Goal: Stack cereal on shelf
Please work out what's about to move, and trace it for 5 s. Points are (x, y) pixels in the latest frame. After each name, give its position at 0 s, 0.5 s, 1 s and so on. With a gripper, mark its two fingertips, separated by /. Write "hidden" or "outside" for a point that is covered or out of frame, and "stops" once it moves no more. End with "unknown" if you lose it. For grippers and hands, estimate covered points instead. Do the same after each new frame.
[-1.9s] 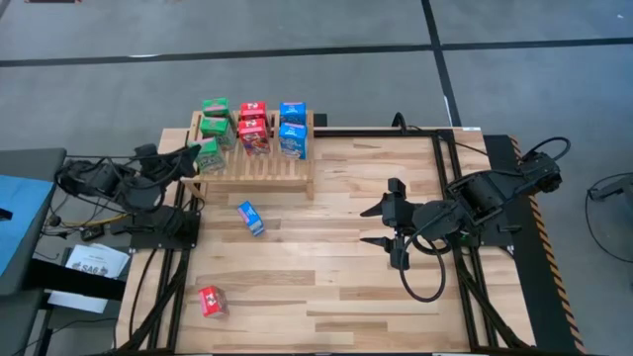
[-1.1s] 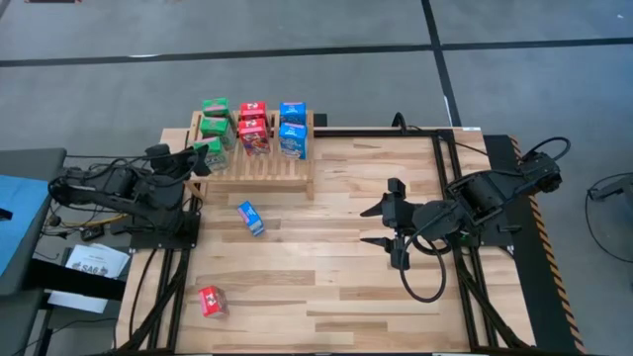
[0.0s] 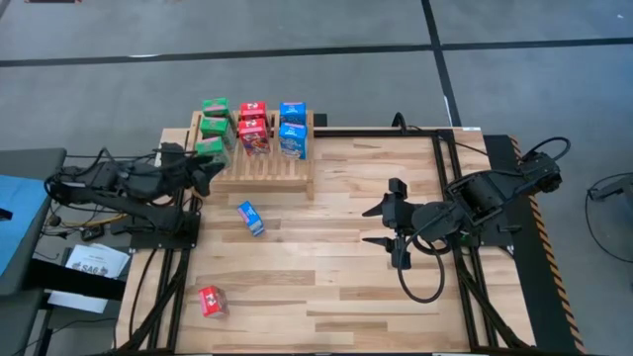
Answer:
robot's left gripper: (215, 155)/(226, 163) (204, 156)/(218, 162) (203, 155)/(217, 161) (209, 149)/(222, 157) (211, 148)/(224, 157) (212, 147)/(225, 160) (215, 149)/(227, 161) (225, 162)/(233, 176) (226, 163)/(233, 177) (227, 165)/(234, 177) (232, 168)/(239, 180)
robot's right gripper: (363, 240)/(363, 214) (363, 240)/(363, 214) (363, 240)/(363, 214) (357, 223)/(359, 199) (353, 201)/(356, 177) (351, 171)/(358, 149) (344, 161)/(353, 139) (339, 189)/(345, 167) (347, 205)/(353, 185) (370, 207)/(375, 189) (382, 215)/(384, 199)

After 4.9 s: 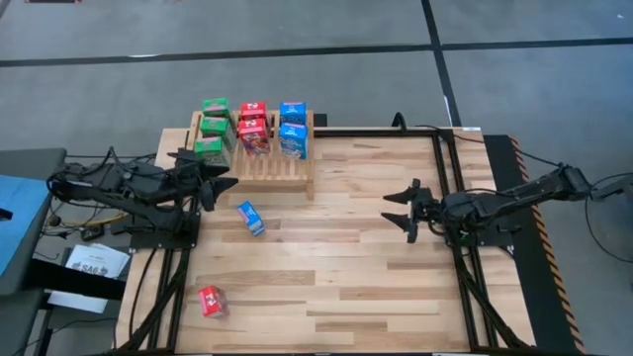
robot's left gripper: (231, 168)/(239, 179) (234, 169)/(242, 181) (232, 173)/(237, 187) (237, 192)/(236, 207) (240, 192)/(237, 206) (250, 219)/(253, 231) (247, 235)/(256, 245) (247, 239)/(257, 247) (246, 240)/(256, 249) (246, 238)/(256, 249) (239, 251)/(252, 259)

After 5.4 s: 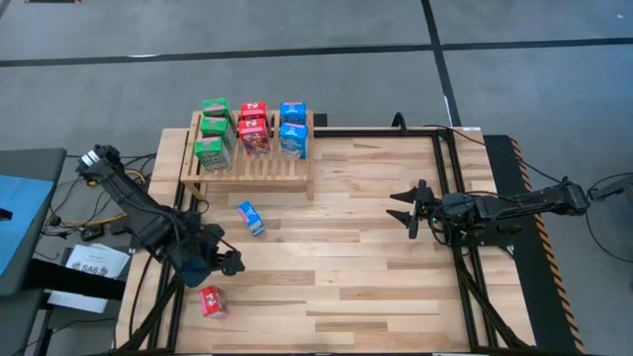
red cereal box: (214, 302) (214, 302) (214, 302) (214, 302) (214, 302) (213, 301) (213, 301) (214, 300) (215, 296) (229, 271) (239, 246)
robot's left gripper: (227, 267)/(246, 269) (203, 273)/(228, 272) (194, 287)/(220, 283) (198, 297)/(224, 291) (202, 292)/(227, 289) (197, 293)/(223, 291) (201, 296)/(219, 293) (207, 294)/(217, 293) (210, 290)/(219, 290) (220, 266)/(228, 269) (235, 234)/(240, 239)

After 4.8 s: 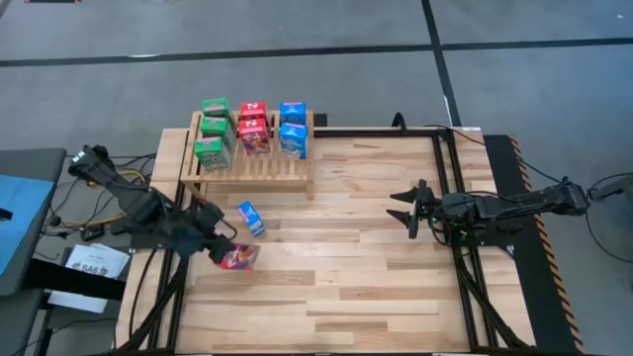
red cereal box: (237, 256) (241, 232) (245, 208) (248, 184) (249, 160) stops
robot's left gripper: (230, 245)/(235, 250) (240, 225)/(244, 230) (242, 197)/(244, 205) (240, 176)/(242, 187) (248, 161)/(247, 172) (251, 155)/(250, 166) (252, 156)/(252, 167) (253, 157)/(252, 168) (256, 150)/(255, 166) (257, 142)/(256, 161) (259, 145)/(258, 165)

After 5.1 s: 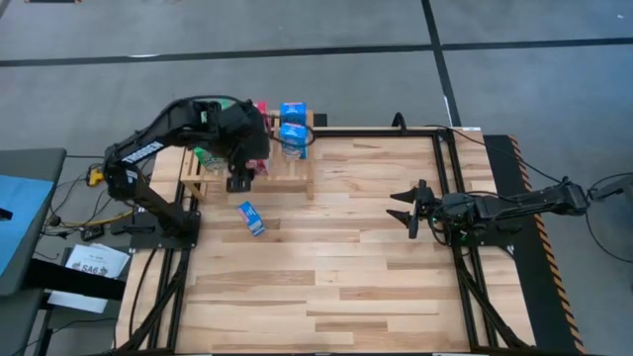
robot's left gripper: (259, 152)/(259, 171) (252, 183)/(248, 204) (234, 186)/(243, 204) (235, 200)/(250, 210) (240, 212)/(256, 218) (240, 214)/(256, 218) (237, 221)/(255, 220) (236, 217)/(259, 215) stops

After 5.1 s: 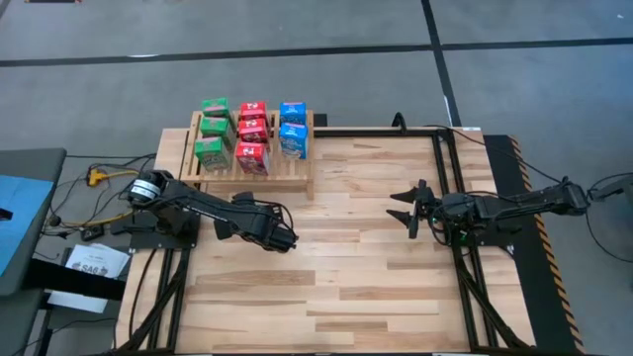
blue cereal box: hidden hidden hidden hidden (255, 221) (271, 212) (283, 193) (289, 175) (292, 164) stops
robot's left gripper: (234, 216)/(256, 211) (234, 215)/(253, 210) (238, 216)/(249, 213) (235, 220)/(246, 221) (246, 212)/(254, 220) (265, 209)/(268, 221) (277, 185)/(277, 198) (283, 163)/(282, 175) (286, 153)/(284, 165) (289, 152)/(288, 164) (288, 145)/(287, 164)

